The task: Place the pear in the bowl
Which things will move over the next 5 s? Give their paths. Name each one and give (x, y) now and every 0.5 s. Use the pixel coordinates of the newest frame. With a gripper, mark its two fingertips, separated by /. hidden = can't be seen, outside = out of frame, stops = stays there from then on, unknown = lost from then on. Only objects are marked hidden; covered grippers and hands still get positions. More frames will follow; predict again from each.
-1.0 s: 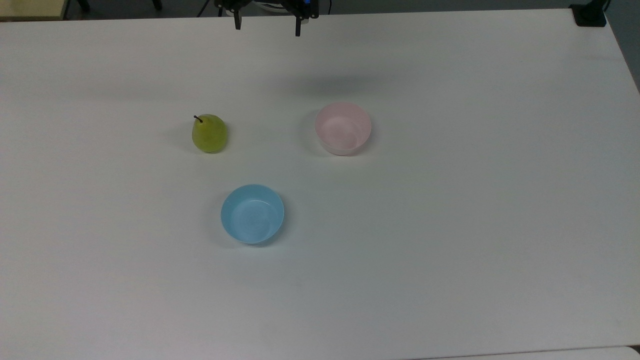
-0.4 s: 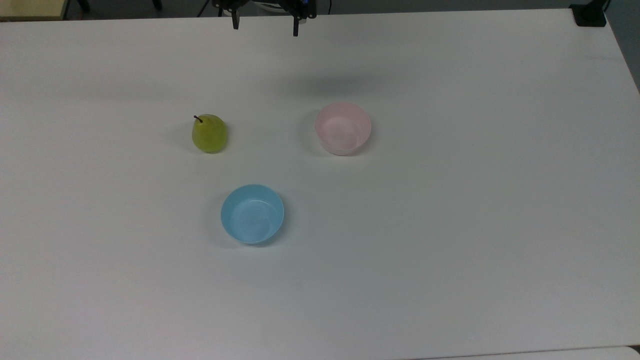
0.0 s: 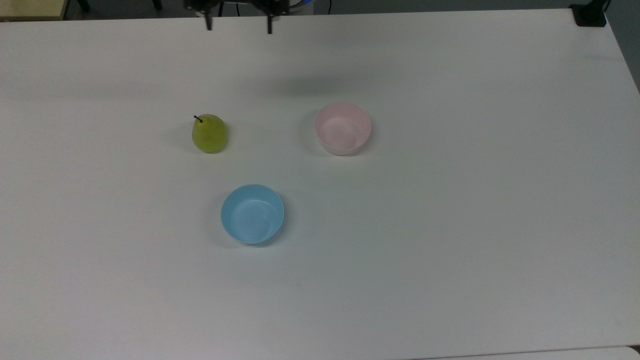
green pear: (210, 134) (210, 134) (210, 134) (208, 135) (205, 135) (198, 113) (224, 91) (307, 96) (340, 109) (344, 129) (344, 132)
gripper: (214, 26)/(268, 30) (169, 46)/(222, 46) (176, 101)/(222, 101) (182, 132)/(223, 131) (189, 135)/(217, 134) (181, 119)/(211, 119) (206, 88)/(239, 90) (299, 91)/(331, 93) (325, 109)/(354, 109) (330, 131)/(358, 130) (327, 134)/(365, 133)

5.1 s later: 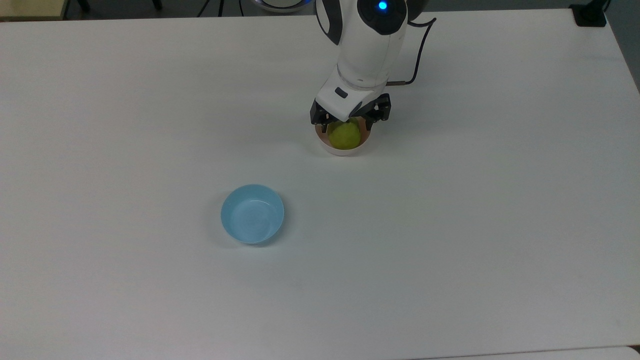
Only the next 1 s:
gripper: (326, 133)/(366, 132) (294, 95)/(341, 94) (218, 37)/(273, 42)

